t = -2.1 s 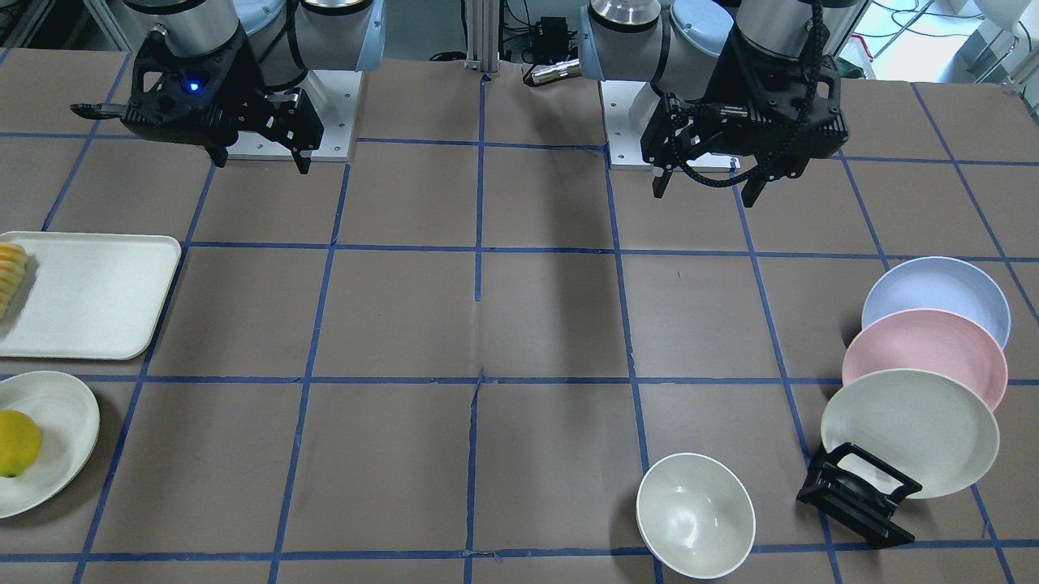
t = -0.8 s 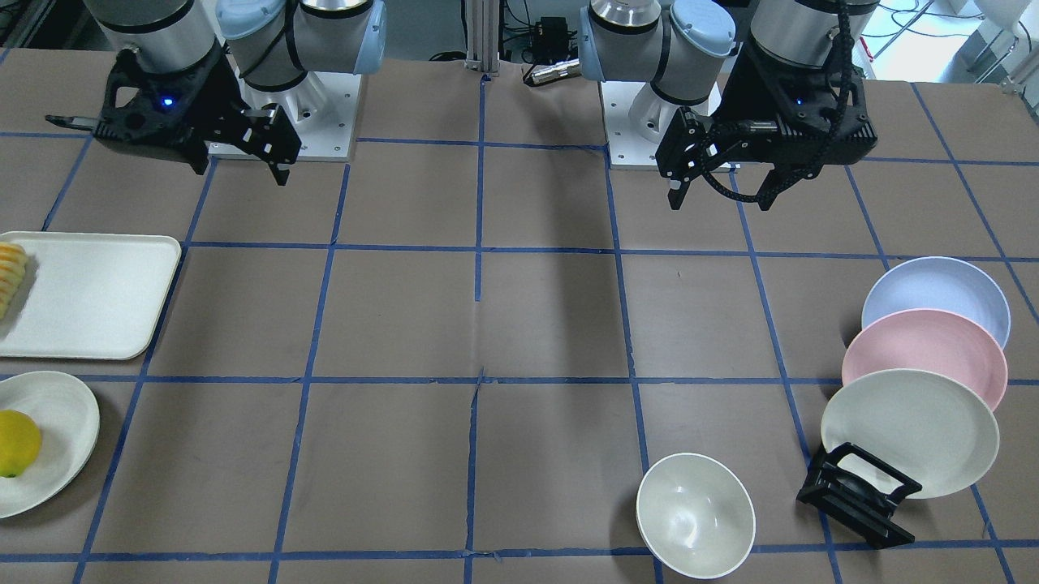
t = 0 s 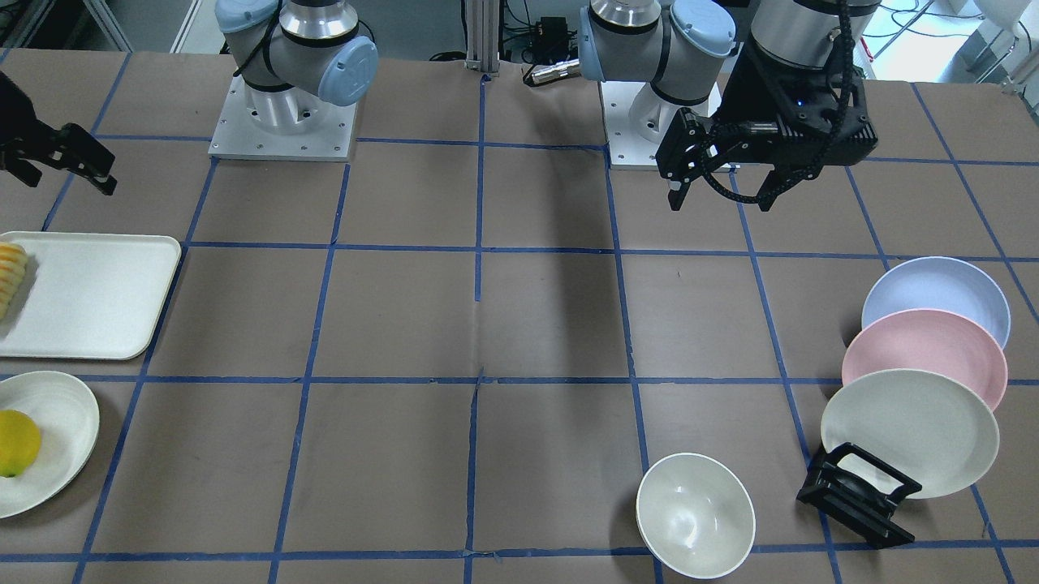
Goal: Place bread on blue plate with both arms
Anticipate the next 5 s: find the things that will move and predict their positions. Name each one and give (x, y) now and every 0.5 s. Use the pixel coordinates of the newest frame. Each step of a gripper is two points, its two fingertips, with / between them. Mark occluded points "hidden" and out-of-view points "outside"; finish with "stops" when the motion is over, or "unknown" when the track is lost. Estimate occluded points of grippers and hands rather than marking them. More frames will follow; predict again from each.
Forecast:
ridged yellow bread loaf: (2, 282) (2, 282) (2, 282) (2, 282) (2, 282) (2, 282) (3, 282) (13, 278) (33, 270) (52, 262) (110, 257)
robot's left gripper: (757, 206)/(677, 205) (757, 205)/(677, 204) (758, 205)/(678, 204) (759, 205)/(679, 203) (760, 204)/(680, 203) (803, 204)/(723, 200) (935, 197)/(860, 181) (991, 223)/(929, 185) (998, 279)/(960, 230) (976, 304)/(962, 255) (972, 306)/(963, 259)
robot's right gripper: (111, 190)/(41, 182) (39, 206)/outside (8, 238)/outside (11, 262)/outside (13, 276)/outside (15, 287)/outside (14, 292)/outside (7, 292)/outside (3, 276)/outside (40, 269)/(32, 268) (133, 267)/(126, 266)

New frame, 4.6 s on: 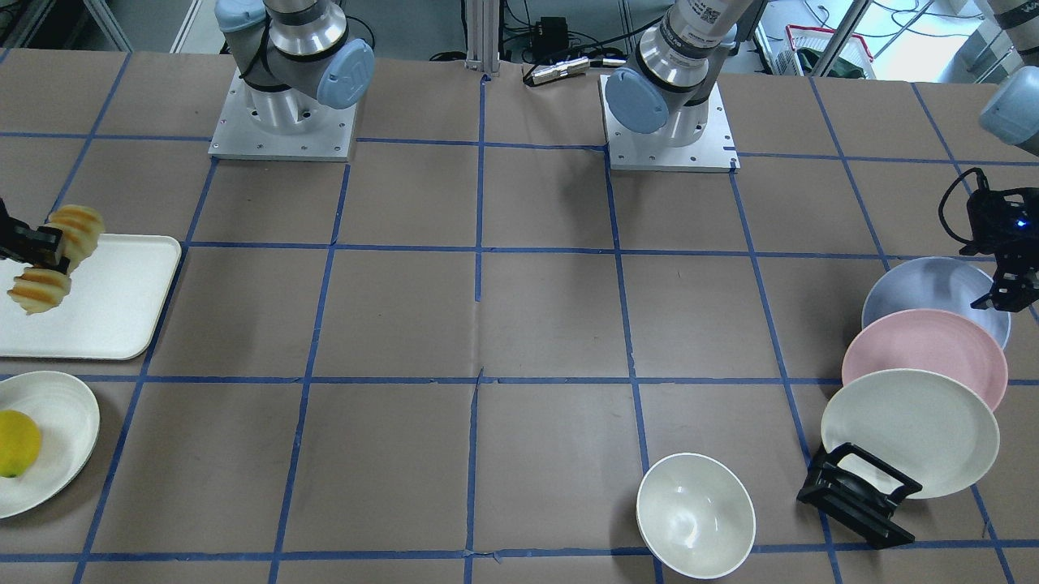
ridged yellow bread loaf: (57, 260) (131, 256) (205, 253) (247, 252) (253, 252) (259, 253) (260, 254) (267, 253) (281, 251) (296, 248) (314, 251)
blue plate: (937, 305) (939, 306) (942, 308) (952, 305) (970, 298) (988, 291) (1000, 240) (936, 246) (808, 302) (680, 357) (607, 366)
robot's left gripper: (975, 305)/(964, 257) (970, 306)/(962, 261) (965, 289)/(963, 280) (977, 280)/(976, 276) (990, 265)/(990, 265) (1011, 246)/(1011, 246) outside (995, 168)/(995, 168) (864, 226)/(864, 226) (698, 301)/(698, 301) (573, 322)/(573, 322)
robot's right gripper: (62, 268)/(55, 267) (164, 267)/(156, 266) (240, 262)/(233, 260) (252, 260)/(244, 259) (255, 260)/(247, 259) (267, 261)/(259, 260) (266, 262)/(259, 260) (266, 262)/(258, 261) (269, 261)/(261, 260) (301, 256)/(293, 256) (333, 253)/(326, 253)

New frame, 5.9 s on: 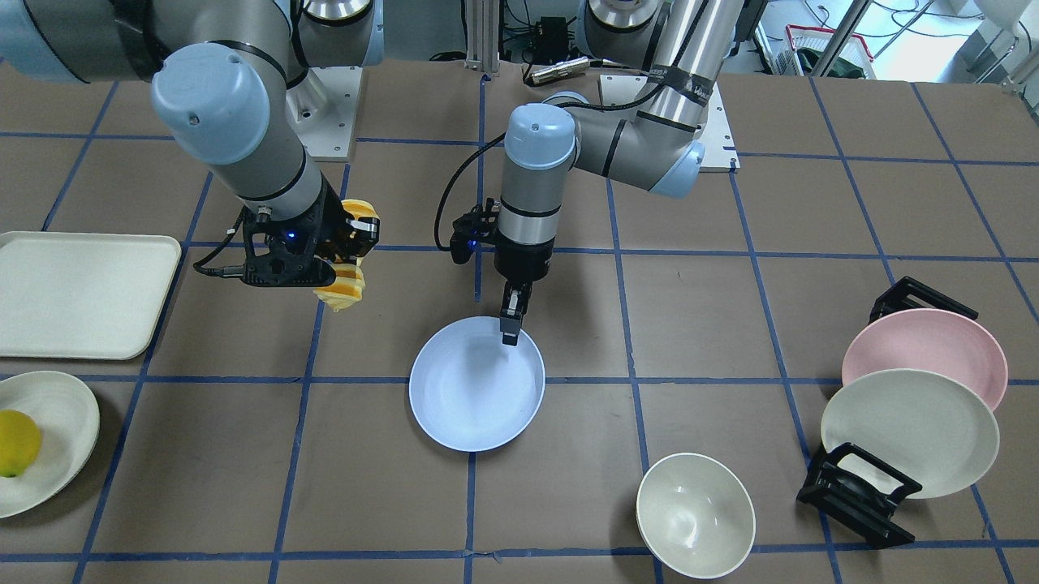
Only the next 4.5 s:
ridged yellow bread loaf: (347, 255) (381, 293) (415, 332) (456, 355) (482, 370) stops
robot's left gripper: (510, 338)/(512, 333) (551, 346)/(549, 304) (681, 292)/(649, 240) (764, 250)/(679, 218) (769, 209)/(682, 202) (745, 199)/(664, 197) stops
robot's right gripper: (353, 263)/(345, 263) (367, 299)/(359, 300) (420, 336)/(412, 336) (477, 367)/(469, 367) (482, 372)/(474, 372) (496, 371)/(457, 370) (485, 375)/(423, 372) (379, 335)/(307, 328) (274, 219)/(193, 212) (272, 173)/(193, 163)

